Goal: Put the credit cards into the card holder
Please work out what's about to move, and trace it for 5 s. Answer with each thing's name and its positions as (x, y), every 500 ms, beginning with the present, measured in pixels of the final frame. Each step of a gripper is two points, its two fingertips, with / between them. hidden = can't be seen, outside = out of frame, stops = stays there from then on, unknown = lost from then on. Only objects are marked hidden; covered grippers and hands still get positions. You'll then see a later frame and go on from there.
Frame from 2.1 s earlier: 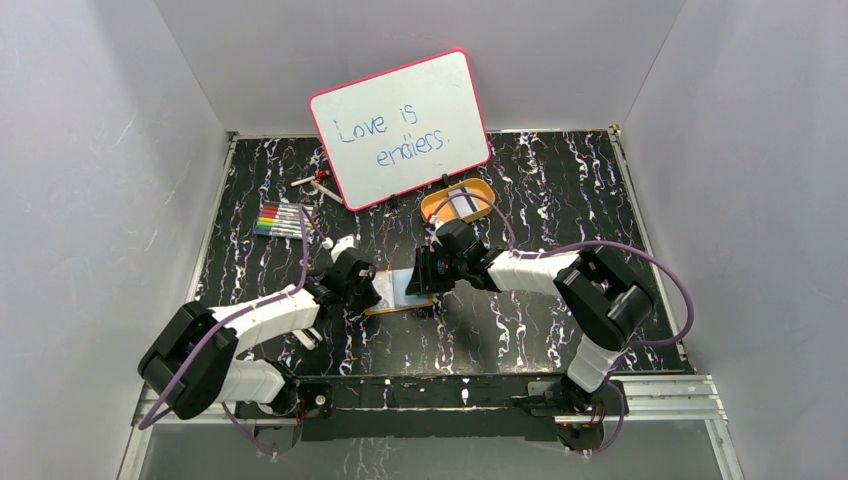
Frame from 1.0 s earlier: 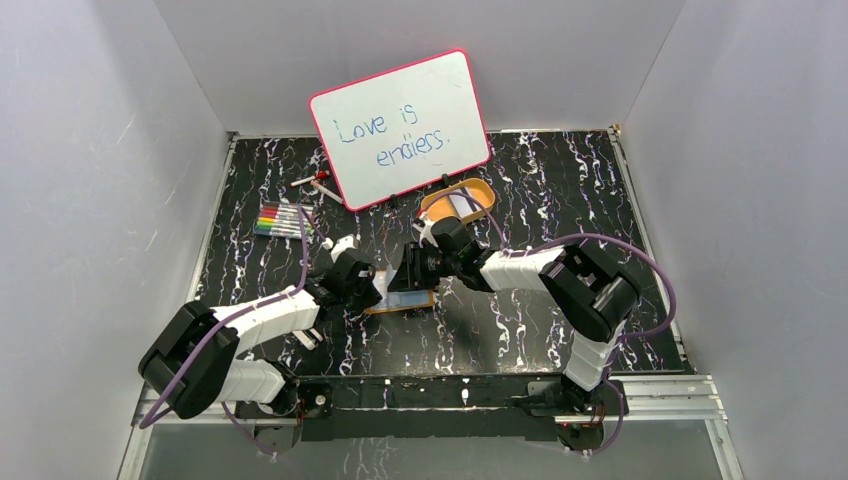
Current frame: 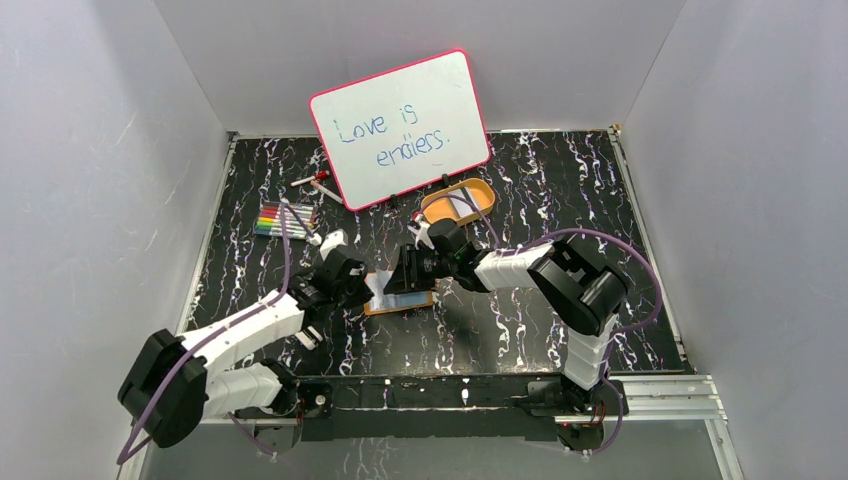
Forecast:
robot's left gripper: (368, 292)/(370, 291) (379, 272)/(380, 271) (383, 280)/(385, 279) (377, 288)/(379, 287) (375, 277)/(388, 272) stops
robot's right gripper: (384, 291)/(393, 291) (382, 293)/(392, 293) (384, 295)/(394, 294) (398, 275)/(409, 273) (450, 183)/(466, 183) (464, 186)/(483, 188) (463, 194)/(481, 196) (465, 210)/(483, 216) (474, 207)/(490, 214) (479, 211)/(486, 214) (482, 210)/(485, 212)

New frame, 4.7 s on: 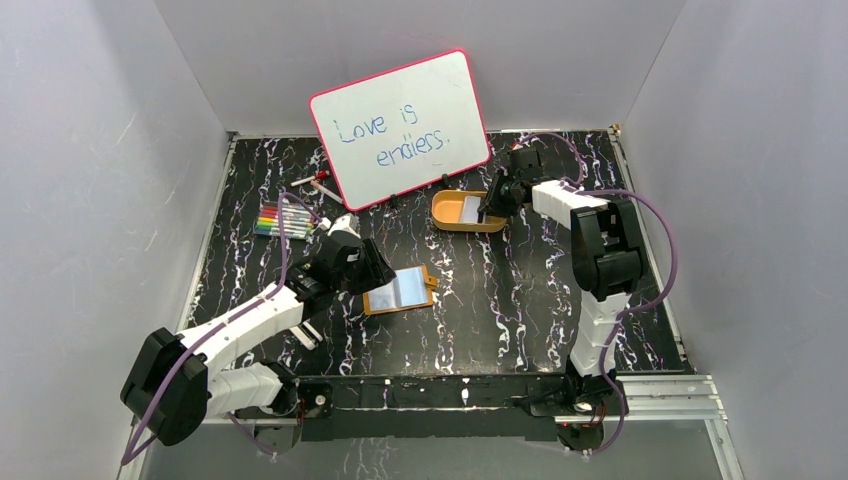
grey card with black stripe: (474, 210) (474, 210) (477, 208) (479, 207) (480, 205) (480, 188) (459, 202) (445, 220) stops
robot's left gripper: (377, 279)/(393, 273) (377, 279)/(393, 273) (377, 279)/(393, 273) (377, 279)/(393, 273) (376, 279)/(392, 273) (368, 258)/(386, 252) (390, 230)/(411, 226) (426, 225)/(435, 228) (425, 234)/(429, 238) stops
robot's right gripper: (480, 210)/(485, 213) (483, 210)/(486, 211) (489, 207)/(490, 207) (489, 203)/(489, 203) (489, 204)/(489, 204) (489, 184)/(489, 184) (472, 199)/(472, 199) (456, 215)/(456, 215) (453, 215)/(453, 215) stops

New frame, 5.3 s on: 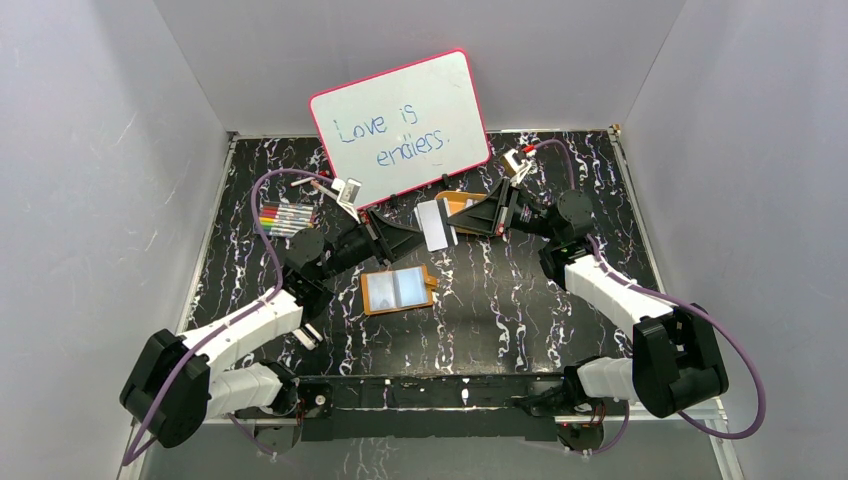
grey card with black stripe: (437, 224) (433, 233) (440, 241) (456, 251) (479, 247) (491, 246) (488, 243) (457, 254) (427, 267) (411, 274) (405, 268)
grey card with black stripe: (433, 225) (428, 234) (407, 238) (388, 256) (428, 225) (469, 206) (476, 212) stops
robot's left gripper: (431, 233)/(431, 234) (424, 240)/(425, 241) (405, 245)/(406, 245) (379, 263)/(381, 262) (425, 225)/(427, 224) (466, 210)/(467, 209) (463, 210)/(478, 206) (398, 207)/(421, 203) (367, 279)/(388, 272) (372, 269)/(389, 263) (394, 264)/(400, 265)
robot's right gripper: (447, 219)/(447, 219) (444, 228)/(444, 228) (448, 237)/(448, 237) (462, 246)/(462, 246) (490, 242)/(490, 242) (500, 242)/(500, 242) (502, 240)/(502, 240) (472, 249)/(472, 249) (432, 265)/(432, 265) (421, 264)/(421, 264) (415, 262)/(415, 262)

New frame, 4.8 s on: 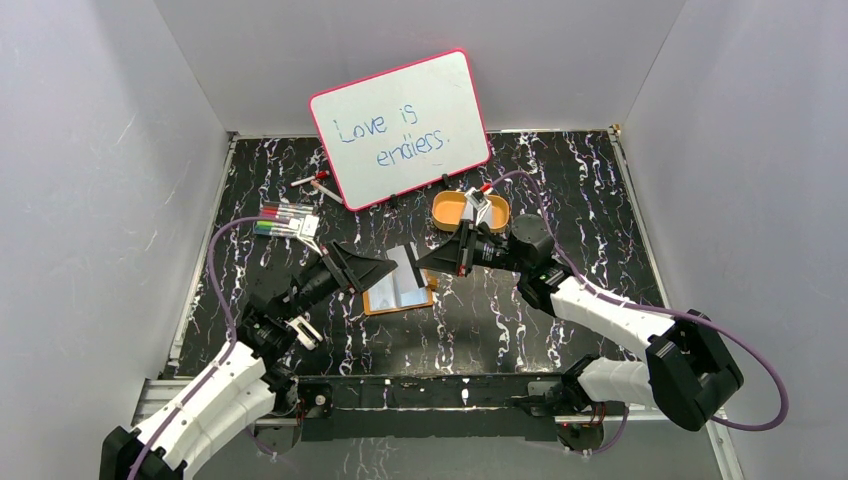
grey card with black stripe: (405, 268) (404, 269) (404, 271) (410, 269) (411, 261) (406, 274) (403, 282) stops
robot's left gripper: (387, 263)/(396, 262) (399, 264)/(399, 265) (400, 267)/(400, 267) (404, 268)/(404, 268) (366, 277)/(381, 271) (360, 299)/(372, 292) (359, 304)/(368, 298) stops
robot's right gripper: (416, 262)/(416, 262) (415, 263)/(415, 263) (417, 274)/(418, 274) (418, 276)/(418, 276) (419, 267)/(419, 267) (415, 285)/(415, 285) (409, 282)/(409, 282) (409, 285)/(409, 285) stops

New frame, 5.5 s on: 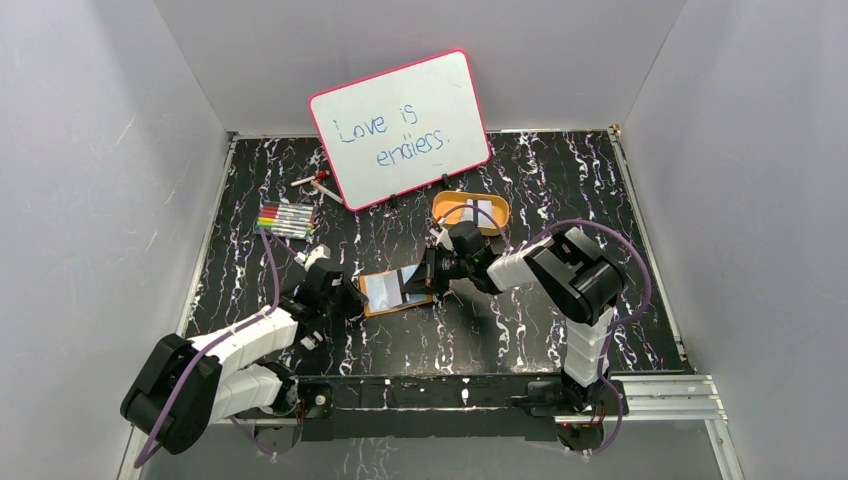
robot's right gripper: (402, 290)/(402, 290) (402, 291)/(402, 291) (404, 292)/(404, 292) (404, 293)/(404, 293) (404, 293)/(404, 293) (399, 292)/(399, 292) (396, 295)/(402, 298) (394, 290)/(401, 291) (387, 294)/(394, 295) (387, 289)/(398, 290) (407, 275)/(415, 275)

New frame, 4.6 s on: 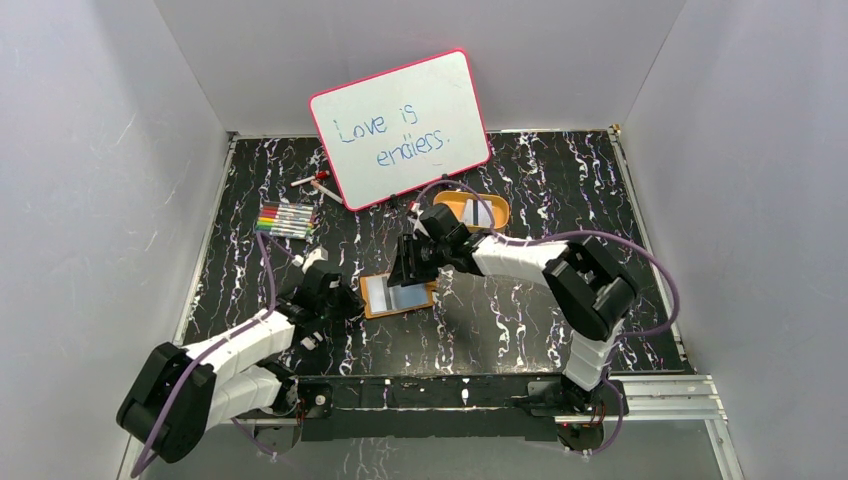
robot's left gripper: (362, 301)/(363, 301) (362, 287)/(373, 280) (376, 294)/(380, 291) stops
robot's right gripper: (388, 284)/(400, 284) (413, 280)/(420, 279) (414, 289)/(423, 289) (412, 293)/(418, 293) (408, 294)/(414, 294) (400, 292)/(405, 293) (395, 289)/(400, 291) (391, 285)/(398, 287) (392, 263)/(399, 263) (397, 282)/(407, 283) (395, 291)/(406, 292)

